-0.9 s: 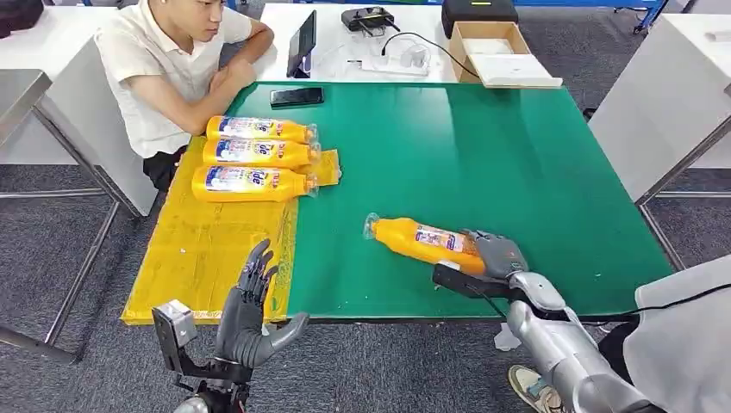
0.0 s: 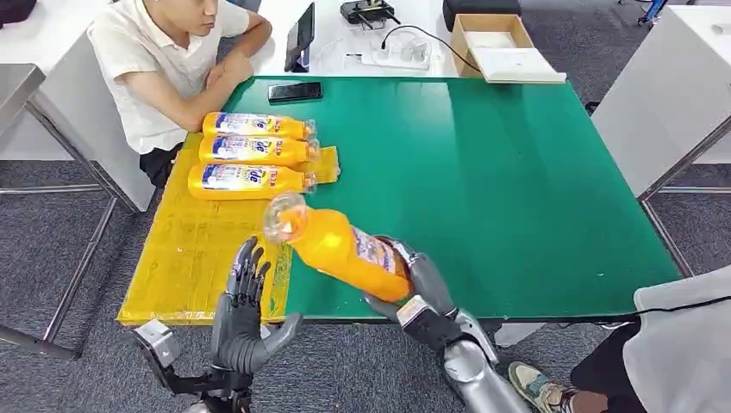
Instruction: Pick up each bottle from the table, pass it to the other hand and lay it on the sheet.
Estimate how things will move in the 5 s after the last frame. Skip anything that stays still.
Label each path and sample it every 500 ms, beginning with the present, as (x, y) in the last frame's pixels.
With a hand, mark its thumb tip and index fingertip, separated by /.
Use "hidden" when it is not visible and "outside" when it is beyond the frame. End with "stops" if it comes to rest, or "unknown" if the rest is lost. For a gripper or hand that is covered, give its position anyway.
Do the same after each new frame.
orange detergent bottle: (343, 251) (321, 265) (300, 280) (279, 294) (255, 286) (231, 278) (214, 269) (206, 258) (210, 250) (222, 243) (232, 238)
left robot hand: (298, 316)/(255, 237) (301, 317)/(257, 246) (304, 318)/(259, 254) (307, 318)/(260, 262) (283, 306)/(238, 255) (259, 293)/(215, 247) (243, 282)/(198, 240) (238, 274)/(191, 234) (243, 266)/(205, 228) (254, 259)/(233, 223) (264, 254)/(258, 219)
right robot hand: (365, 297)/(378, 237) (348, 310)/(347, 246) (330, 322)/(316, 255) (313, 335)/(286, 264) (341, 340)/(325, 266) (369, 345)/(365, 268) (392, 345)/(392, 269) (407, 338)/(403, 270) (406, 331)/(400, 268) (396, 325)/(388, 265) (388, 320)/(378, 263)
standing person's hand: outside outside outside outside outside outside outside (608, 116)/(585, 128) (626, 110)/(604, 121) (656, 98)/(635, 109) (697, 84)/(680, 94)

